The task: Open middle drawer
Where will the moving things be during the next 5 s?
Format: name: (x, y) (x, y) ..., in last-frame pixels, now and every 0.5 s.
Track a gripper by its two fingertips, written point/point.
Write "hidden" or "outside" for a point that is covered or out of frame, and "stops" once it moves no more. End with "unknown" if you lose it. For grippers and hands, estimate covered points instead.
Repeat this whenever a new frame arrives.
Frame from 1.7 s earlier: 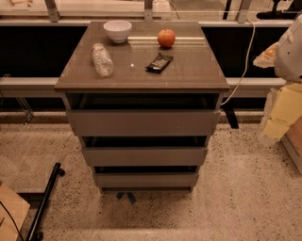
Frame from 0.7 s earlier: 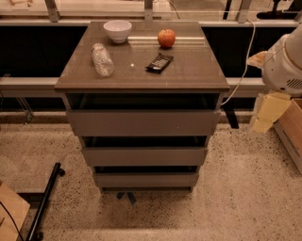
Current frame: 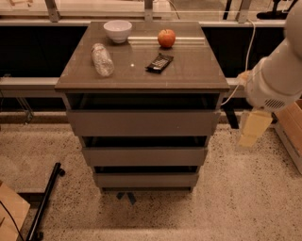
robot gripper: (241, 149)/(237, 78) (231, 159)/(230, 93) (224, 166)/(225, 103) (218, 171)/(222, 110) (215, 177)/(220, 119) (210, 177)/(217, 125) (205, 179)/(214, 131) (199, 180)/(210, 135) (193, 180)/(206, 139) (187, 177)/(200, 140) (183, 173)/(196, 142)

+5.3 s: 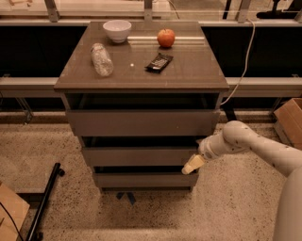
robot gripper: (184, 172)/(197, 141) (179, 171)/(193, 141) (174, 168)/(188, 142) (176, 161)/(185, 144) (177, 158)/(184, 146) (177, 158)/(184, 146) (177, 158)/(184, 146) (177, 157)/(184, 146) (176, 162)/(185, 147) (175, 169)/(185, 148) (178, 172)/(187, 153)

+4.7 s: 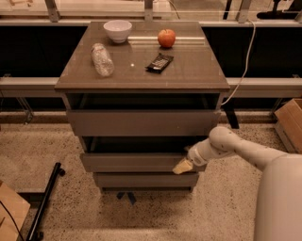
grey drawer: (144, 155) (144, 159) (144, 162) (144, 164) (144, 165) (144, 165) (144, 166) (144, 169) (143, 170) stops
robot gripper: (175, 171)/(185, 149) (180, 172)/(187, 156) (186, 174)/(189, 163) (189, 177)/(190, 168) (189, 183)/(191, 169) (189, 191)/(194, 168) (190, 194)/(196, 169) (193, 190)/(197, 174) (194, 189)/(197, 177) (194, 190)/(196, 179) (193, 191)/(195, 180)

